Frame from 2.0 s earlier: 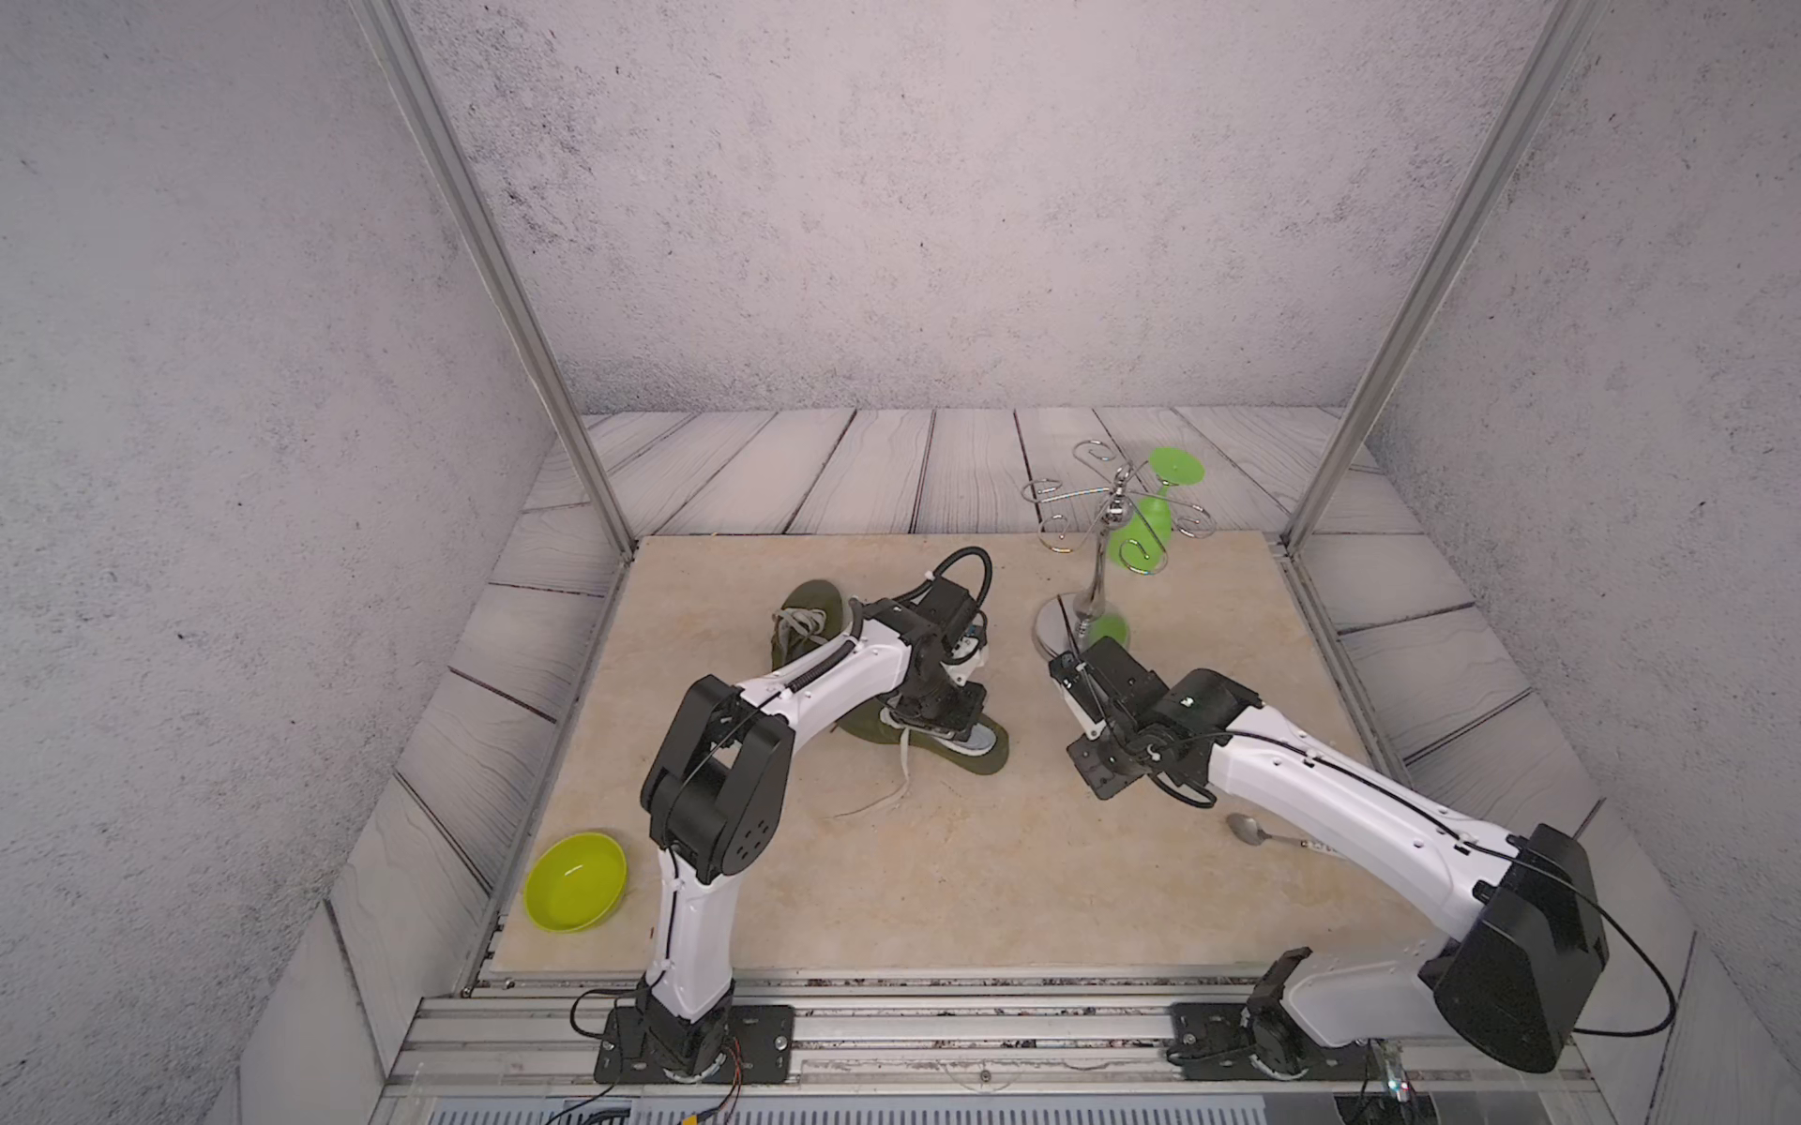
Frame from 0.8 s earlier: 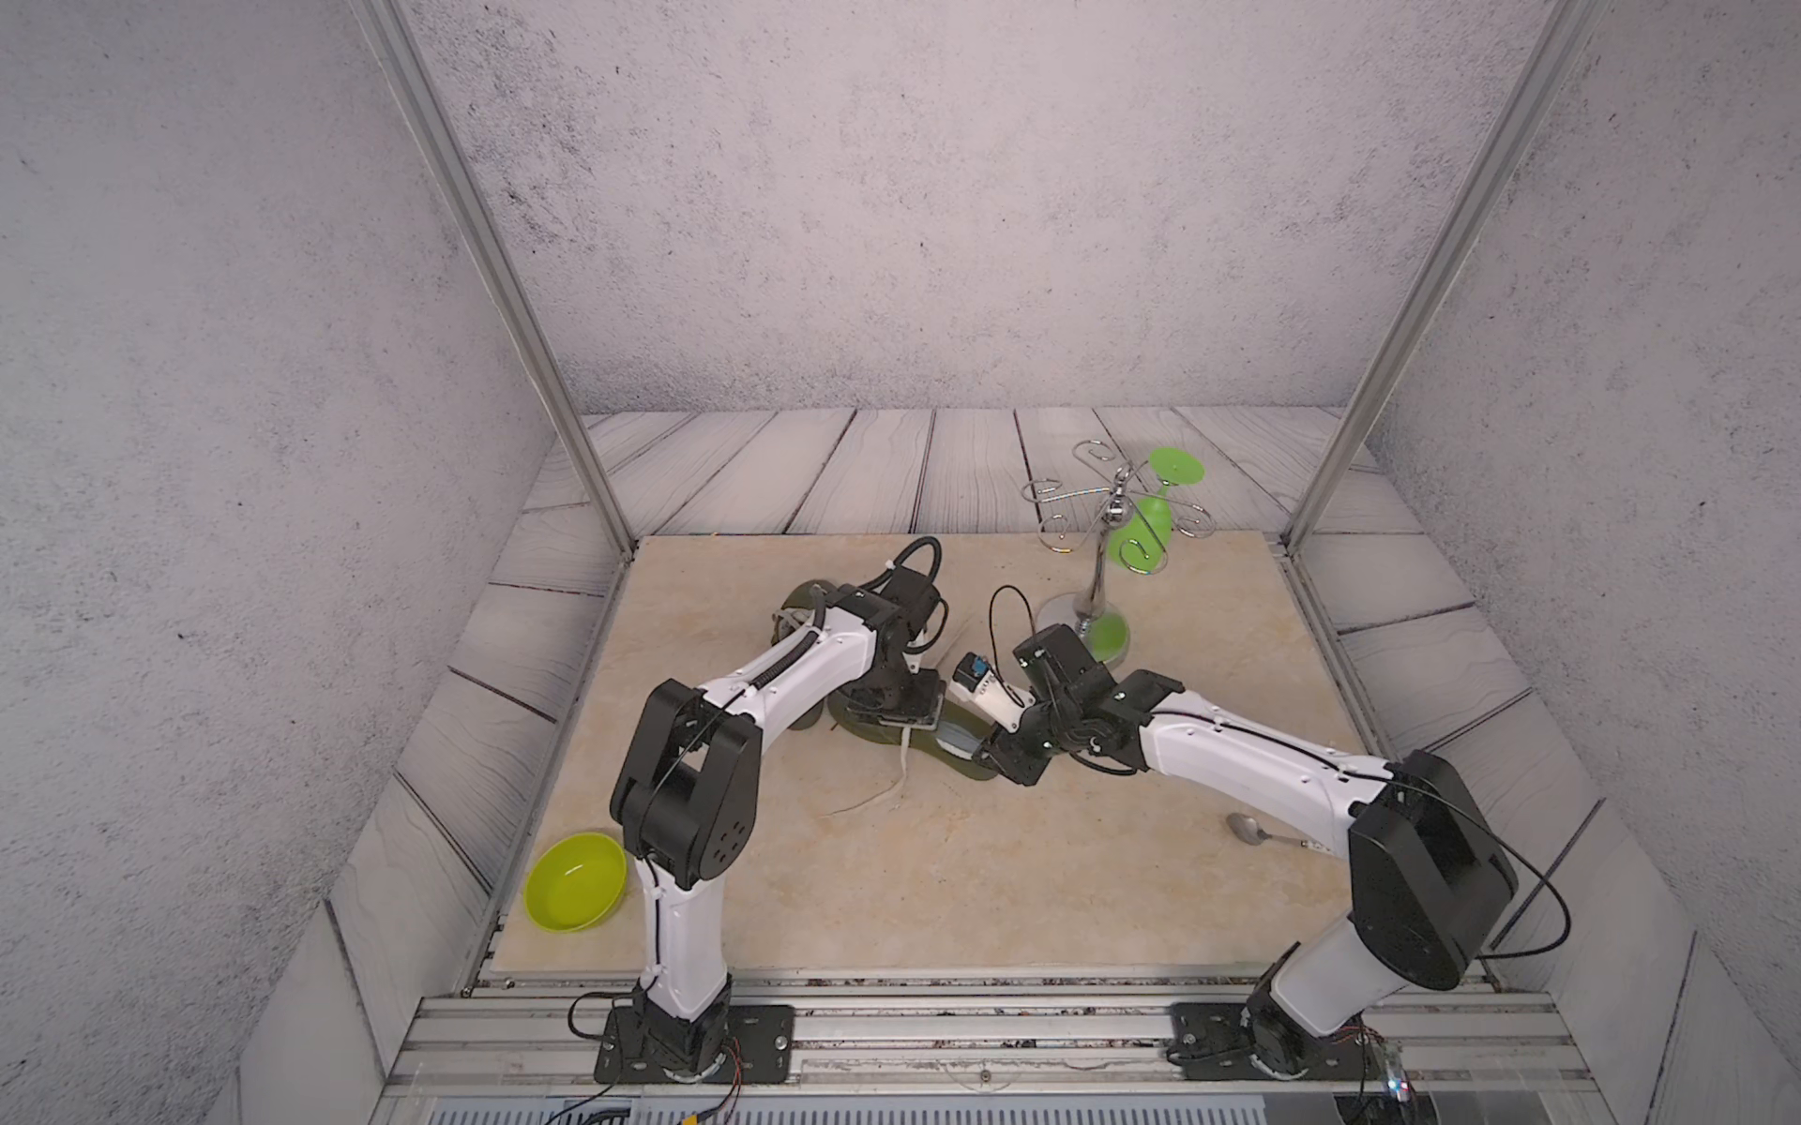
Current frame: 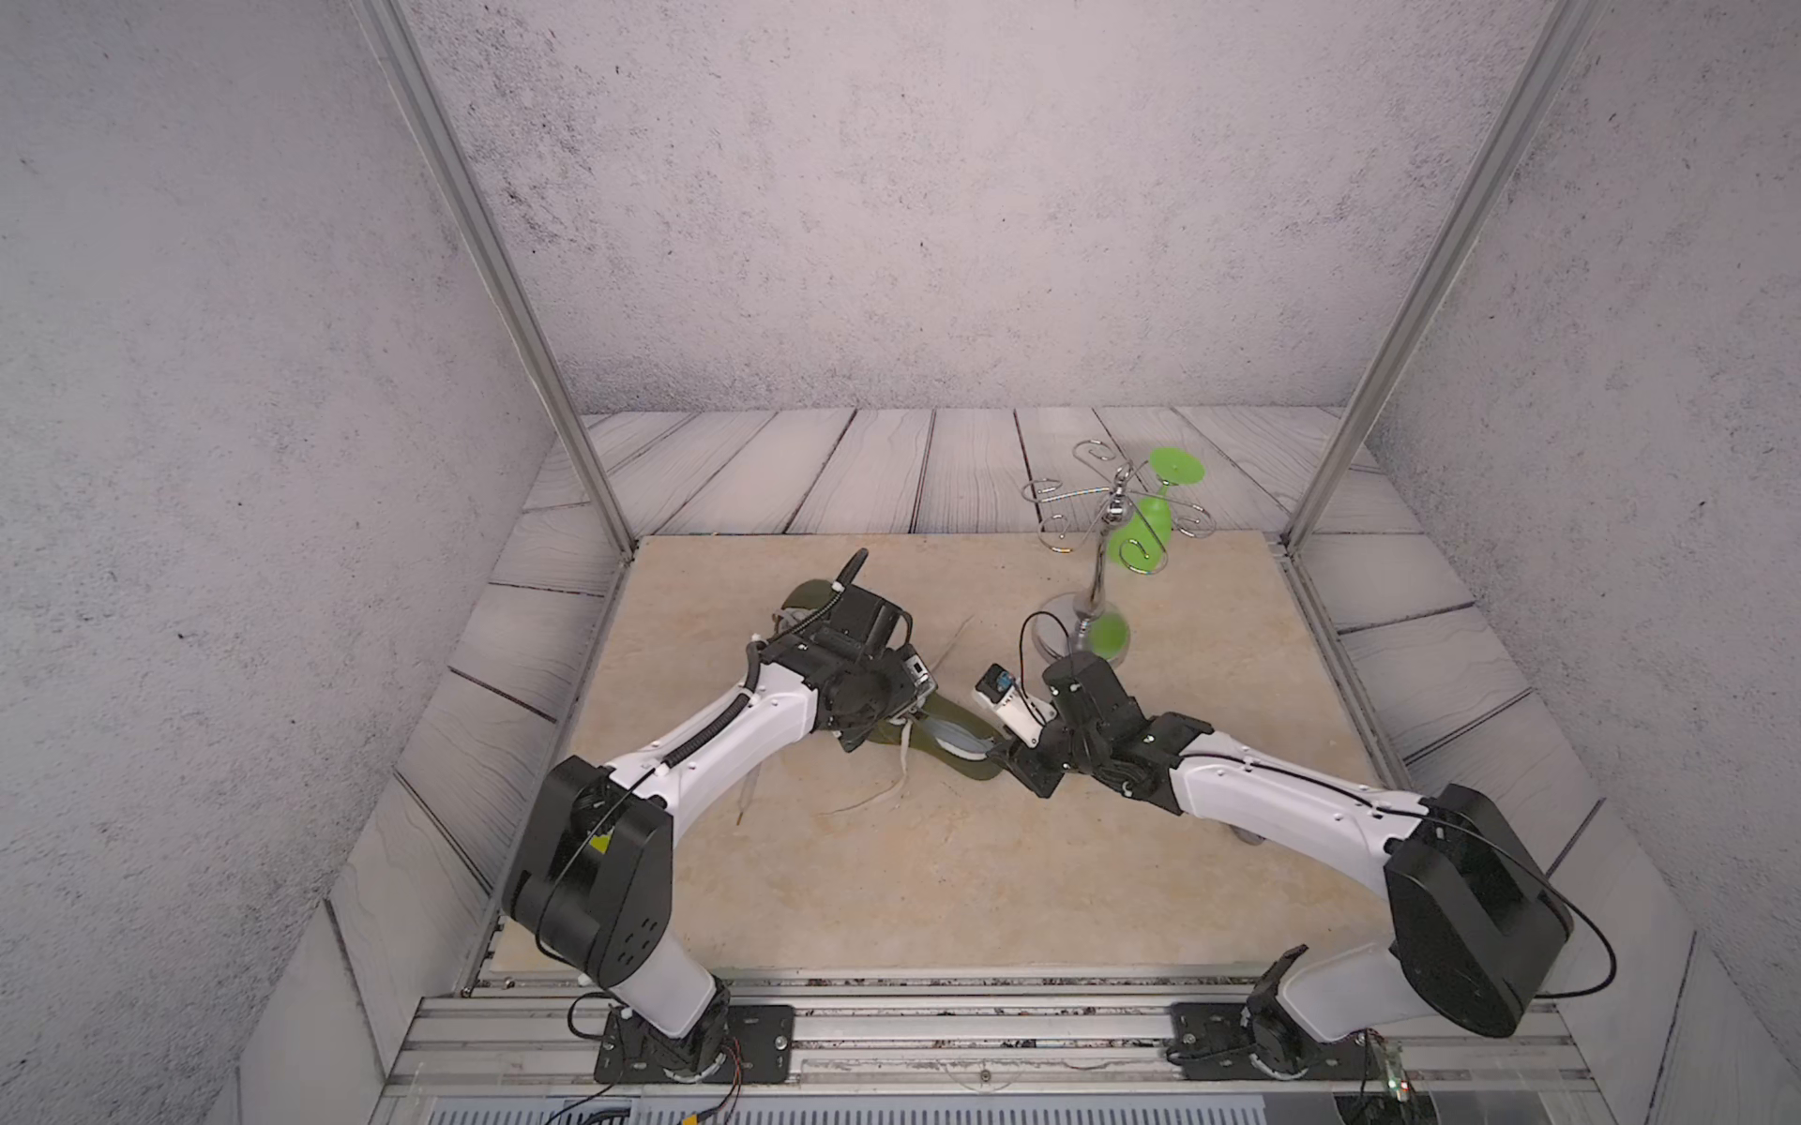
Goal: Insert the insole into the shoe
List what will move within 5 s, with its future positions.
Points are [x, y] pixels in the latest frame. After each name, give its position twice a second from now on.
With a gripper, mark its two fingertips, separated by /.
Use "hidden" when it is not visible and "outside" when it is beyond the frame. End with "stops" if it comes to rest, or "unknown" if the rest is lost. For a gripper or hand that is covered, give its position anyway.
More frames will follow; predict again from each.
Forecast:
robot's left gripper: [873, 724]/[925, 685] [903, 741]/[934, 705] [914, 742]/[929, 723] [918, 741]/[920, 739] [915, 746]/[916, 745] [915, 748]/[918, 743] [914, 743]/[917, 739] [914, 743]/[915, 742] [908, 747]/[909, 746] [921, 751]/[922, 750] [924, 741]/[925, 741]
robot's right gripper: [991, 755]/[1007, 731] [1003, 745]/[1017, 723] [994, 743]/[1006, 720] [981, 754]/[988, 736] [959, 769]/[964, 750] [958, 761]/[959, 756] [957, 757]/[957, 756] [954, 754]/[955, 753] [958, 747]/[958, 746] stops

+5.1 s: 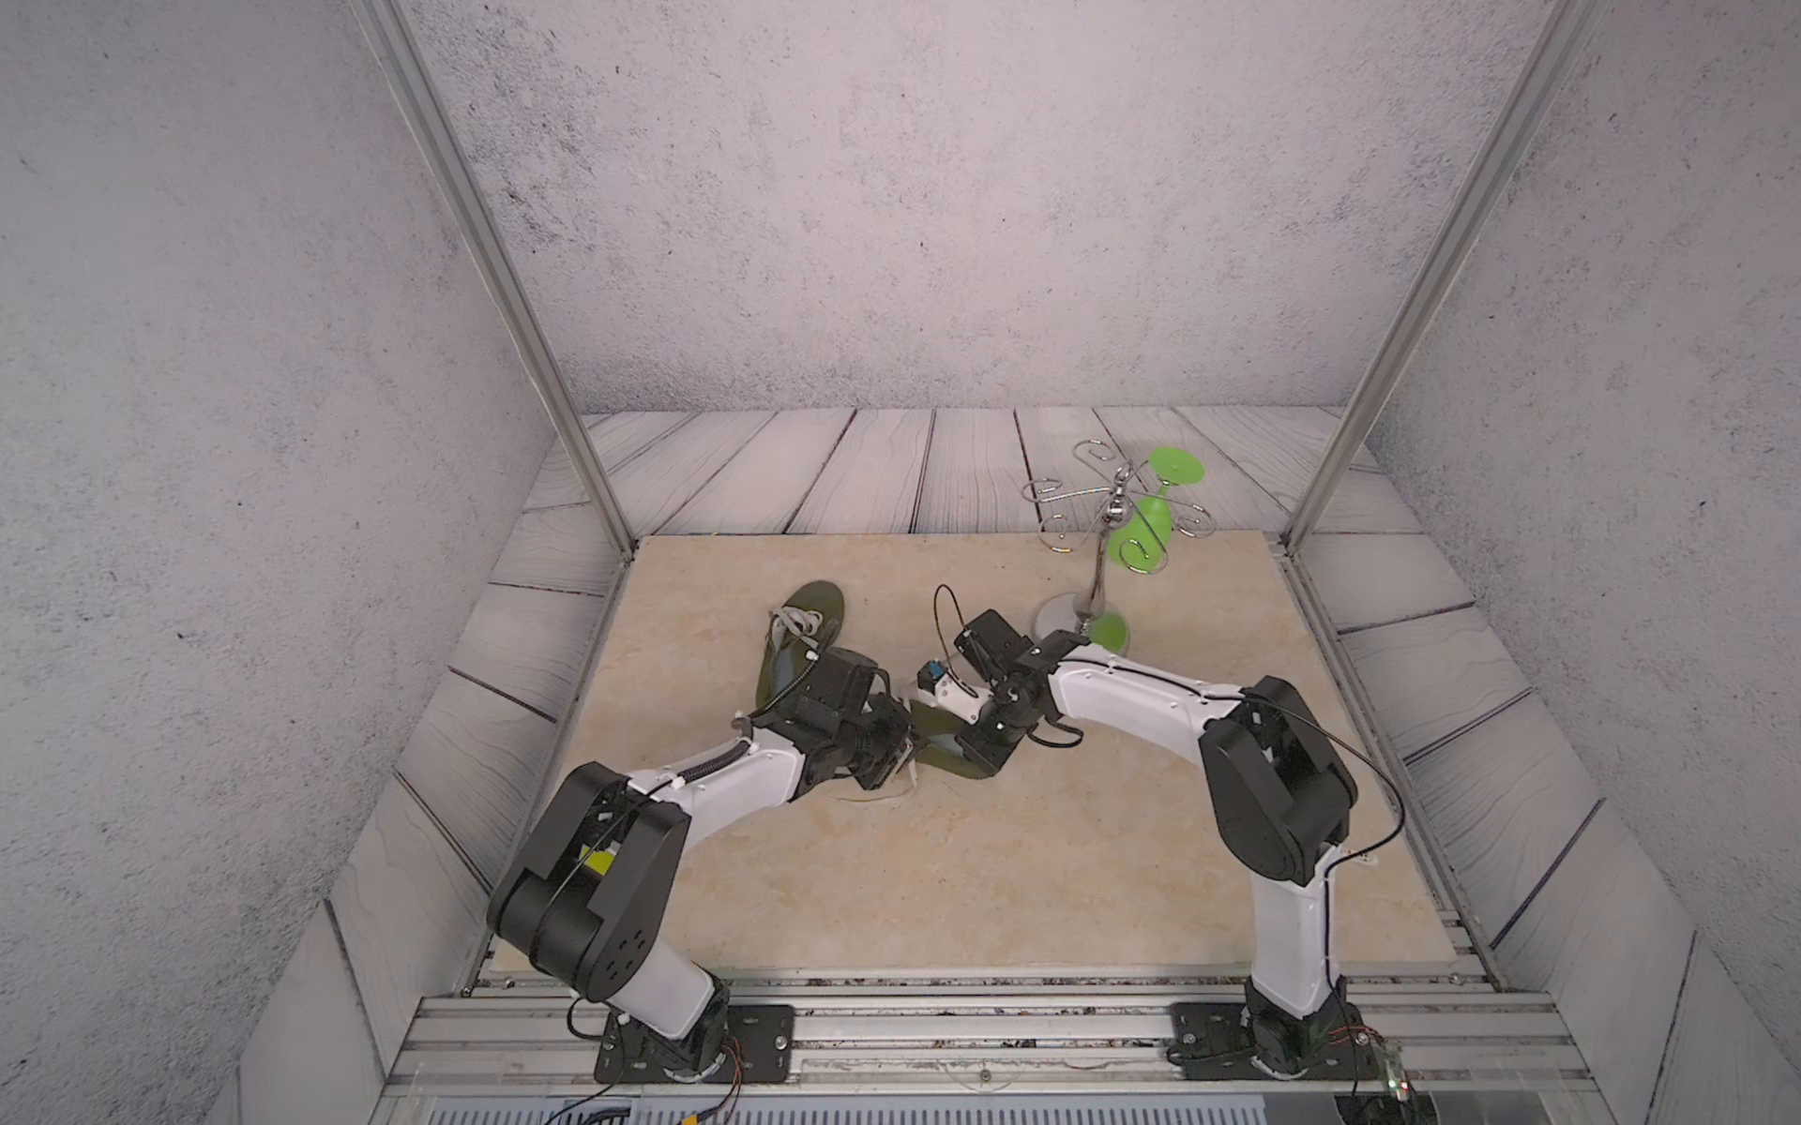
olive green laced shoe: [912, 734] [918, 728] [926, 714] [929, 721] [931, 709] [898, 695] [853, 675] stops
light blue-grey insole: [920, 734] [925, 728] [929, 714] [927, 726] [921, 722] [879, 701] [836, 683] stops
robot's left gripper: [924, 741]/[924, 740] [926, 722]/[927, 721] [915, 713]/[916, 713] [915, 692]/[916, 692] [900, 702]/[901, 702] [846, 681]/[847, 681] [817, 658]/[818, 658] [784, 649]/[845, 629] [762, 720]/[825, 695] [761, 747]/[823, 720] [740, 723]/[806, 704]
robot's right gripper: [968, 758]/[968, 757] [982, 734]/[990, 724] [1042, 746]/[1054, 735] [1048, 745]/[1059, 733] [1058, 744]/[1070, 732] [1060, 748]/[1072, 737] [1048, 759]/[1061, 747] [971, 737]/[983, 726] [908, 695]/[921, 684] [885, 671]/[899, 660] [915, 698]/[954, 662]

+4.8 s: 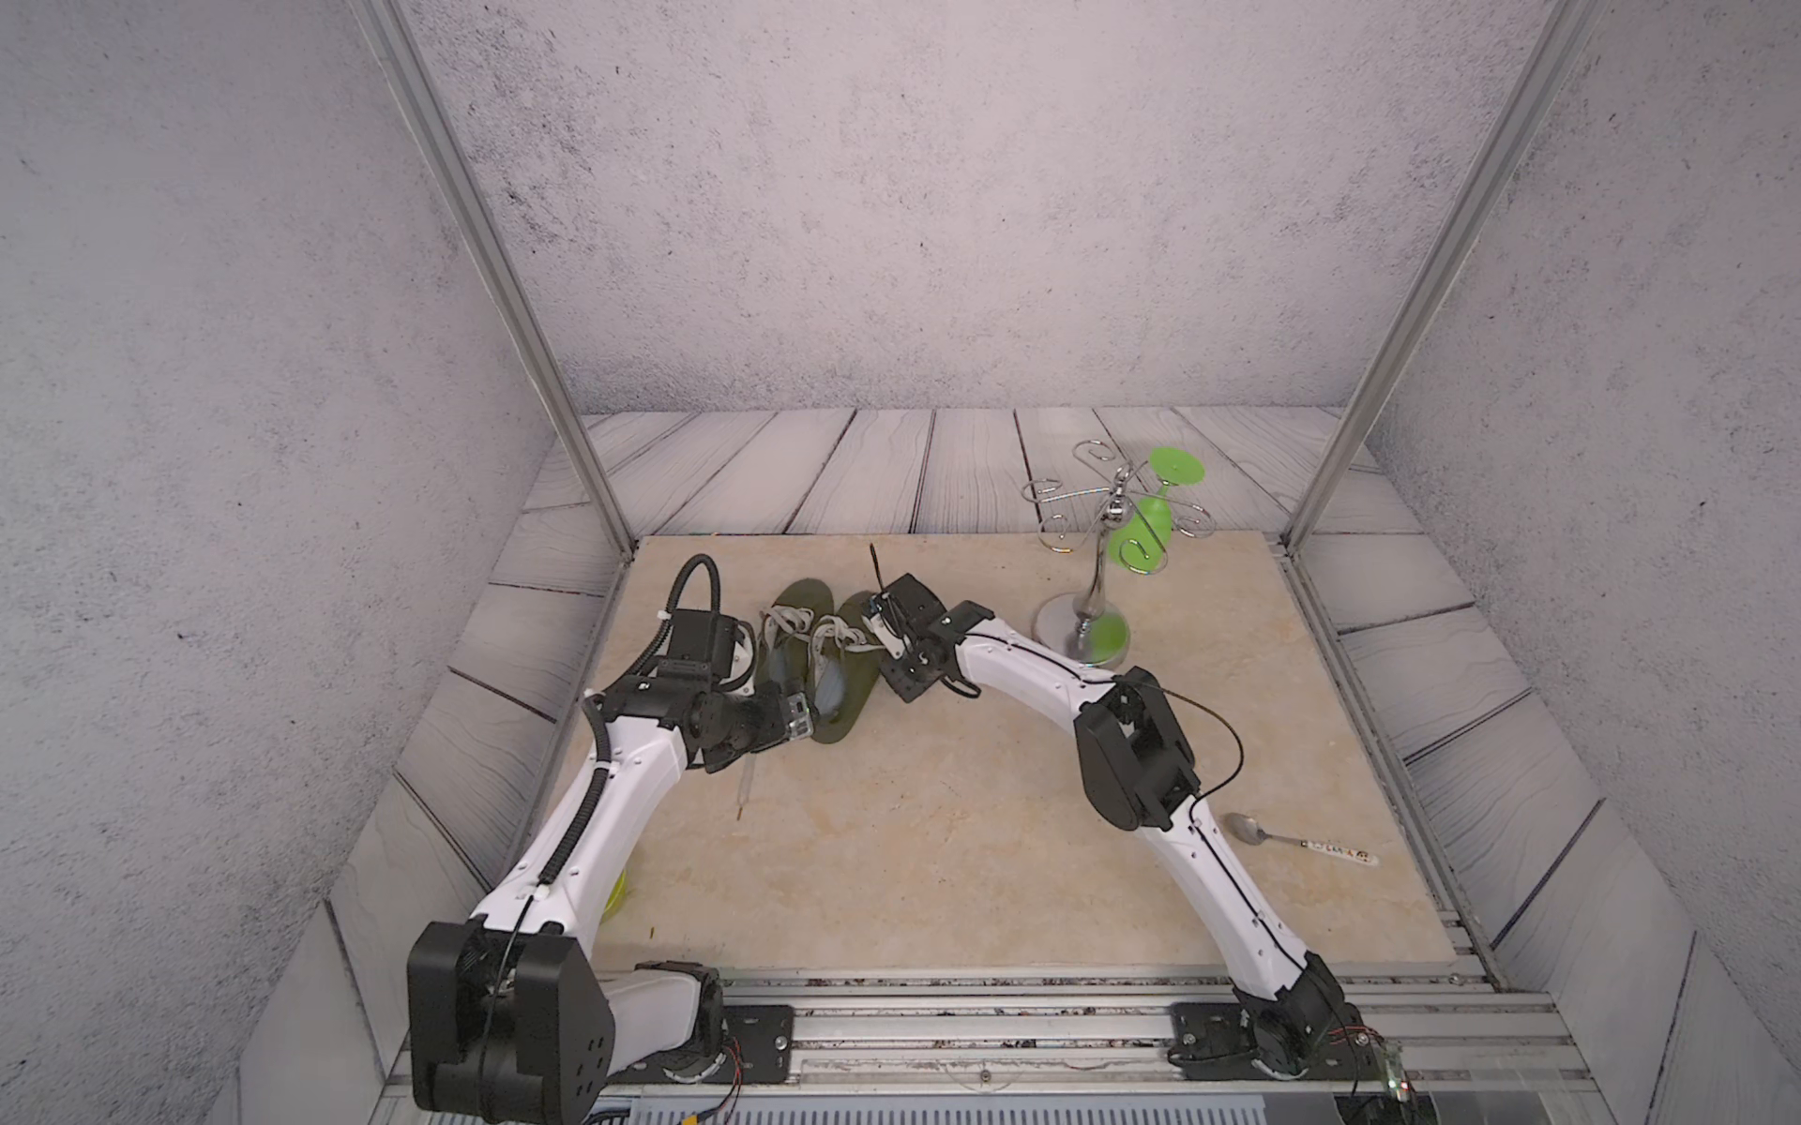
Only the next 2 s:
robot's left gripper: [752, 742]/[815, 716] [717, 718]/[787, 716] [705, 710]/[774, 714] [689, 697]/[757, 693] [687, 689]/[754, 685]
robot's right gripper: [897, 678]/[911, 667] [1015, 660]/[1086, 623] [1208, 709]/[1291, 719] [1195, 698]/[1269, 709] [1198, 675]/[1271, 688]

